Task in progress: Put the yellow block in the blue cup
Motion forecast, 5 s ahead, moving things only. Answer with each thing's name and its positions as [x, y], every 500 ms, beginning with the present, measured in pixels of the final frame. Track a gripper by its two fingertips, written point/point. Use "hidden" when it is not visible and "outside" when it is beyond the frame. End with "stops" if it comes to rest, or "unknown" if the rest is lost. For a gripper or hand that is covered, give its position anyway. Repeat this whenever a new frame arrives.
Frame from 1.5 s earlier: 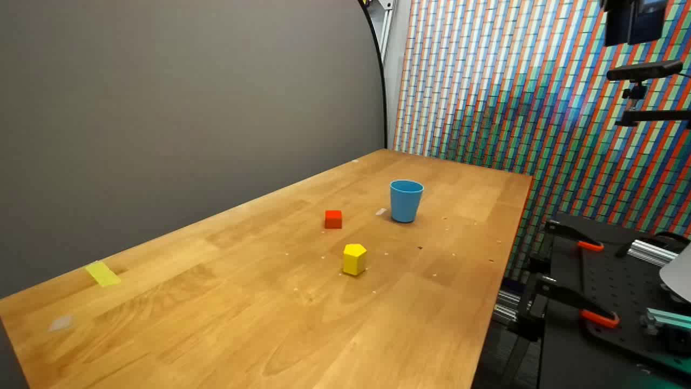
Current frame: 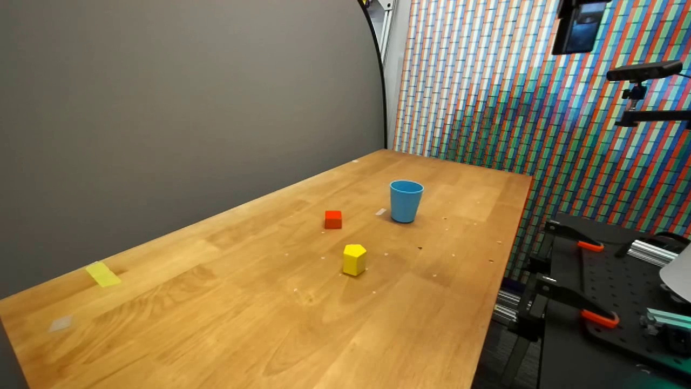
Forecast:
yellow block: [354, 259] [354, 259] [354, 259] [354, 259] [354, 259] [354, 259] [350, 258] [342, 257] [338, 249] [339, 234] [378, 166]
gripper: [561, 53]/[575, 53] [457, 135]/[461, 160] [383, 175]/[370, 204] [350, 220]/[328, 245] [359, 226]/[336, 248] [373, 254]/[351, 279] [362, 273]/[354, 286] [356, 246]/[342, 270] [352, 235]/[335, 262] [347, 230]/[336, 244] [375, 151]/[359, 161]

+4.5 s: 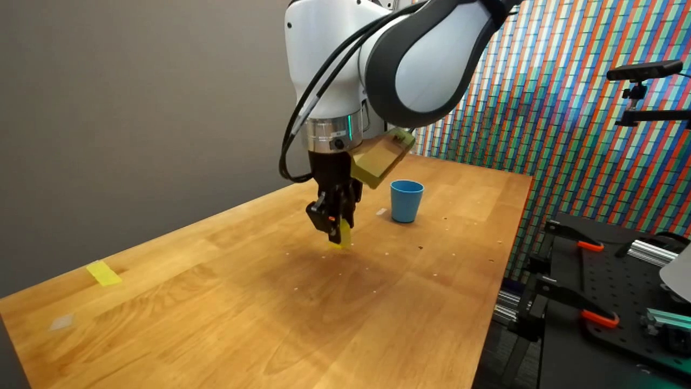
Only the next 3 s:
yellow block: [339, 233] [381, 161] [424, 139] [423, 155] hidden hidden hidden
gripper: [347, 226]/[335, 240] [380, 147]/[364, 156] [438, 135]/[421, 143] [434, 149]/[418, 157] [425, 166]/[408, 173] [421, 162]/[401, 169] [422, 158]/[388, 170]

